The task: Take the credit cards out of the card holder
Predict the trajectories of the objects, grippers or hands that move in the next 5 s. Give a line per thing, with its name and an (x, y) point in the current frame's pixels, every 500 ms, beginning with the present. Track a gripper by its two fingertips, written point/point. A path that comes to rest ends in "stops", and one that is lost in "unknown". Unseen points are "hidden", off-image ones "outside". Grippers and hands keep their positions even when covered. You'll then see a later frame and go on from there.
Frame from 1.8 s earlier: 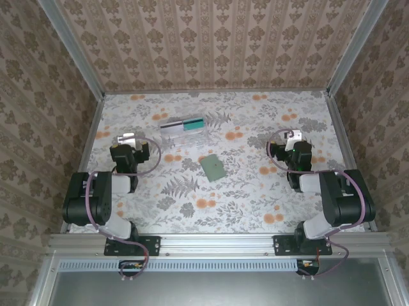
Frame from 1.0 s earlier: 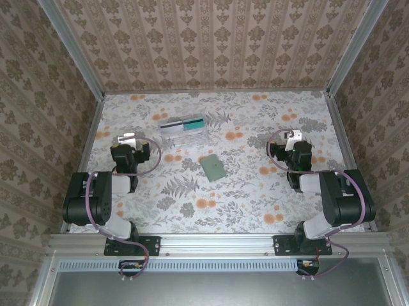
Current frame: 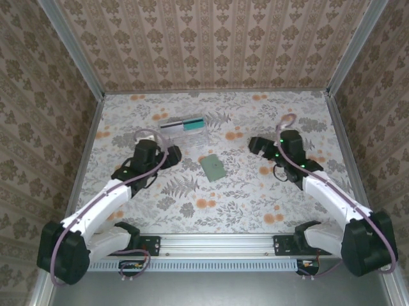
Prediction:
green card holder: (213, 168) (213, 168) (213, 168) (213, 167) (210, 169) (205, 174) (204, 174) (202, 173) (200, 172) (199, 172) (203, 173)
robot's left gripper: (155, 158)/(175, 151) (163, 167)/(184, 161) (160, 168)/(181, 162) (160, 169)/(181, 162) (174, 168)/(185, 165) (199, 172)/(199, 172) (201, 175)/(201, 175) (201, 175)/(201, 175) (179, 164)/(189, 159) (161, 168)/(171, 162) (164, 170)/(175, 165)
robot's right gripper: (252, 141)/(271, 147) (216, 164)/(225, 161) (211, 167)/(217, 162) (215, 164)/(217, 162) (213, 165)/(214, 165) (208, 171)/(208, 171) (208, 171)/(209, 171) (214, 164)/(214, 165) (211, 162)/(211, 162) (196, 153)/(197, 153) (220, 157)/(220, 157)

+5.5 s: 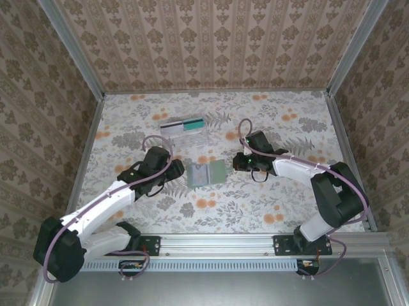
robot's left gripper: (168, 171)/(180, 167) (174, 170)/(186, 166) (177, 168)/(187, 165) (187, 170)/(191, 169) (188, 173)/(194, 171) (190, 175)/(195, 173) stops
robot's right gripper: (234, 164)/(234, 164) (229, 155)/(235, 154) (215, 160)/(218, 159) (222, 177)/(225, 177) (221, 177)/(223, 177) (221, 177)/(223, 177) (220, 177)/(223, 177) (220, 177)/(223, 177) (215, 167)/(218, 166) (222, 168)/(226, 167) (220, 176)/(224, 175)

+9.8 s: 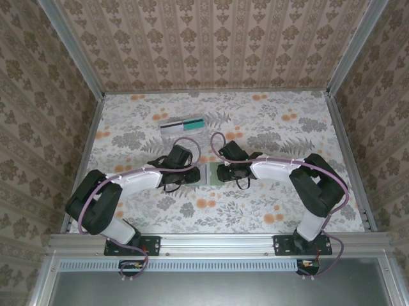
robot's left gripper: (190, 177)/(197, 176) (193, 176)/(200, 176) (200, 175)/(206, 174) (197, 174)/(204, 174) (194, 177)/(202, 176) (195, 177)/(202, 176) (197, 175)/(205, 174) (194, 175)/(203, 174) (195, 176)/(203, 175) (196, 176)/(204, 175) (200, 174)/(208, 174)

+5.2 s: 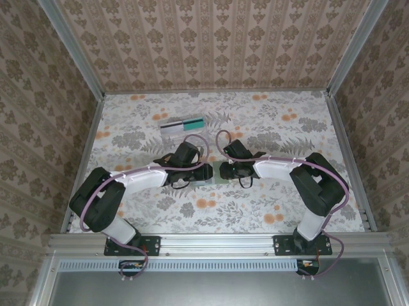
robot's left gripper: (203, 174)/(211, 173) (211, 169)/(219, 168) (209, 168)/(216, 167) (203, 170)/(206, 169) (204, 174)/(208, 173) (209, 173)/(213, 172) (207, 175)/(211, 174) (207, 175)/(211, 174) (208, 175)/(211, 174) (207, 174)/(209, 174) (206, 174)/(206, 174)
robot's right gripper: (223, 173)/(228, 172) (232, 168)/(238, 168) (233, 168)/(238, 168) (223, 170)/(227, 170) (224, 174)/(226, 174) (224, 174)/(225, 174) stops

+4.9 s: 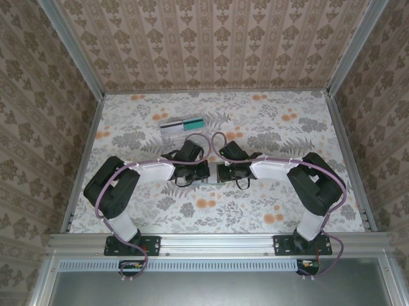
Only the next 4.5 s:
robot's left gripper: (207, 174)/(207, 174) (204, 173)/(204, 173) (203, 174)/(204, 174) (202, 174)/(205, 173) stops

